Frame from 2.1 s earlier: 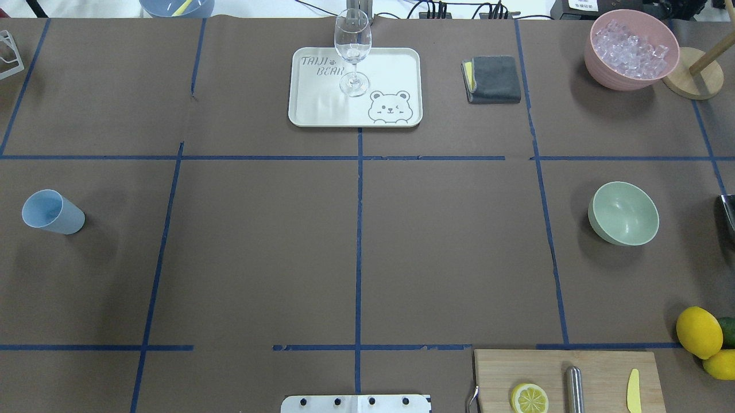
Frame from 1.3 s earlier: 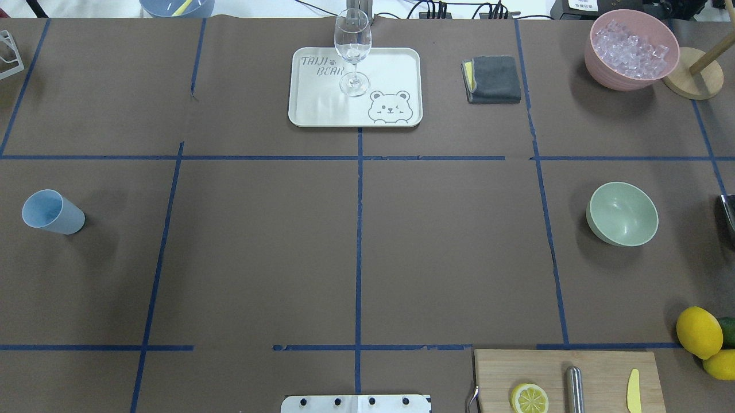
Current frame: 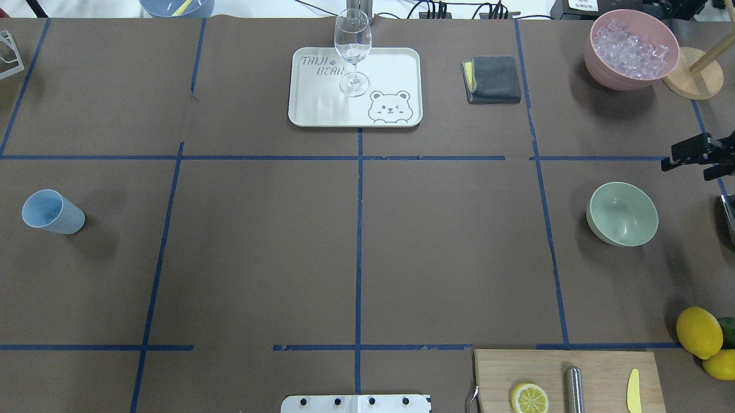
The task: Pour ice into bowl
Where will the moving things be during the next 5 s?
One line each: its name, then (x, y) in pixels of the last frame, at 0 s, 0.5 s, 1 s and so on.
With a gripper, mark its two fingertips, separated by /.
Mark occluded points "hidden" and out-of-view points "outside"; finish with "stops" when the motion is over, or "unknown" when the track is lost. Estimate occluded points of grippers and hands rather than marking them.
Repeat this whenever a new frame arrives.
green bowl: (622, 213) (622, 213) (622, 213) (621, 214) (619, 216) (586, 184) (515, 166) (438, 170) (397, 182) (377, 189) (364, 194)
robot's left gripper: outside outside outside outside outside/(12, 190) outside/(44, 225) (6, 244)/(53, 241) (28, 234)/(73, 231) (27, 233)/(73, 230) (39, 232)/(84, 230) (26, 219)/(71, 214)
robot's right gripper: (663, 168)/(702, 176) (639, 205)/(680, 210) (634, 220)/(674, 223) (645, 225)/(653, 226) (641, 222)/(643, 222) (613, 191)/(615, 191) (540, 179)/(543, 180) (466, 185)/(468, 186) (427, 197)/(429, 198) (406, 207)/(408, 208) (397, 210)/(399, 210)

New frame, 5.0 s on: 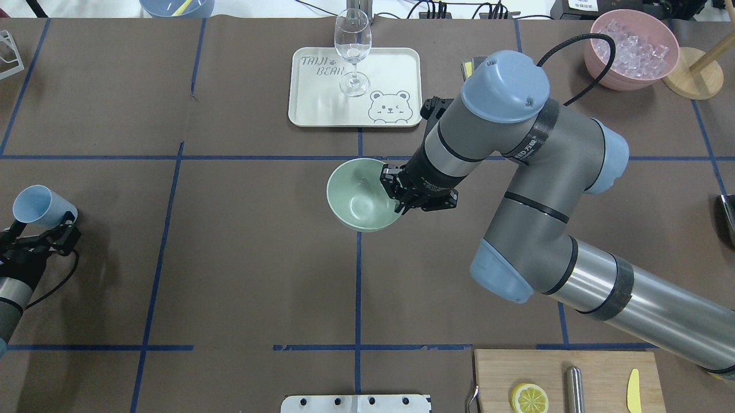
green bowl: (364, 194) (362, 199) (358, 208) (339, 212) (300, 215) (277, 228) (269, 229) stops
light blue cup: (45, 208) (47, 208) (46, 205) (48, 195) (55, 154) (59, 131) (75, 121) (111, 133) (162, 168) (200, 188) (212, 197)
ice cubes: hidden hidden hidden hidden hidden hidden hidden (111, 139) (161, 175) (198, 194) (216, 205)
robot's left gripper: (26, 219)/(71, 214) (40, 213)/(84, 208) (35, 205)/(79, 200) (41, 195)/(73, 192) (50, 151)/(84, 153) (53, 129)/(88, 133) (66, 116)/(102, 127) (110, 123)/(145, 136) (156, 164)/(191, 174) (187, 178)/(221, 190) (194, 178)/(221, 194)
robot's right gripper: (397, 210)/(399, 210) (396, 213)/(398, 213) (392, 221)/(394, 222) (371, 224)/(373, 224) (333, 227)/(335, 227) (306, 239)/(309, 239) (290, 234)/(304, 238) (293, 197)/(337, 211) (372, 170)/(414, 186) (404, 163)/(446, 178) (410, 159)/(452, 174)

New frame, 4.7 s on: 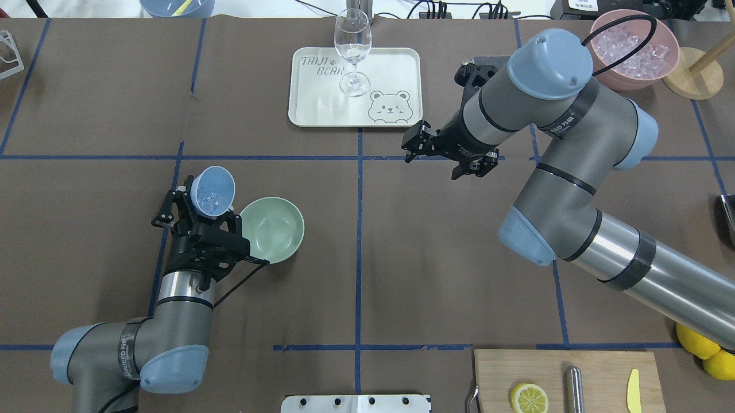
light blue cup: (211, 192) (213, 201) (212, 203) (211, 204) (209, 202) (207, 199) (198, 197) (180, 203) (155, 207) (97, 197) (58, 190)
ice cubes: (209, 198) (221, 211) (239, 221) (257, 231) (268, 235) (272, 235) stops
robot's left gripper: (191, 179)/(223, 192) (199, 181)/(221, 198) (209, 188)/(219, 206) (213, 186)/(211, 203) (213, 183)/(208, 199) (213, 180)/(208, 197) (194, 172)/(203, 191) (169, 177)/(189, 199) (141, 190)/(166, 215) (71, 187)/(105, 205) (58, 188)/(91, 193)
robot's right gripper: (408, 160)/(450, 175) (412, 159)/(454, 175) (414, 160)/(456, 176) (413, 161)/(455, 177) (415, 162)/(457, 177) (414, 164)/(456, 179) (398, 169)/(440, 184) (371, 175)/(413, 190) (362, 183)/(404, 198) (331, 194)/(374, 210) (298, 218)/(341, 233)

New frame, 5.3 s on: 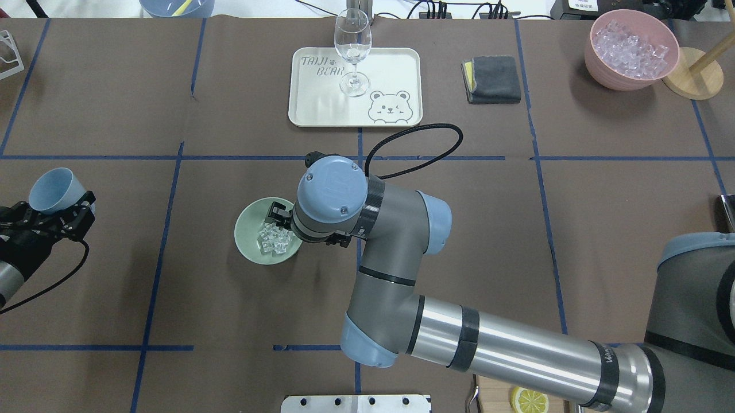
green bowl: (269, 229) (269, 229) (262, 227) (256, 216) (256, 196) (258, 185) (296, 189) (378, 193) (501, 187) (601, 198) (641, 213)
light blue cup: (61, 193) (61, 201) (59, 204) (60, 208) (62, 214) (62, 218) stops
ice cubes: (274, 237) (274, 241) (265, 239) (257, 228) (257, 209) (260, 198) (295, 201) (373, 206) (492, 200) (591, 210) (629, 223)
robot's left gripper: (60, 191)/(92, 194) (59, 199)/(90, 200) (57, 203)/(87, 203) (54, 204)/(84, 203) (43, 206)/(85, 205) (36, 204)/(80, 205) (31, 193)/(77, 198) (24, 154)/(73, 165) outside/(20, 126) outside outside
robot's right gripper: (283, 226)/(326, 240) (278, 230)/(317, 242) (290, 240)/(301, 243) (288, 227)/(290, 227) (289, 207)/(291, 208) (293, 198)/(295, 199) (320, 203)/(322, 204) (402, 204)/(404, 204) (523, 194)/(525, 194) (644, 198)/(646, 198) (668, 214)/(671, 214)

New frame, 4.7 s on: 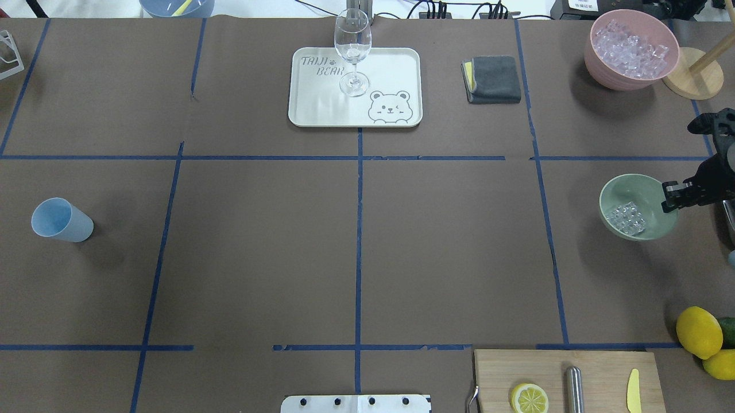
robot's right gripper: (663, 208)/(665, 208) (664, 212)/(673, 212) (674, 188)/(716, 186) outside outside outside outside outside outside stops

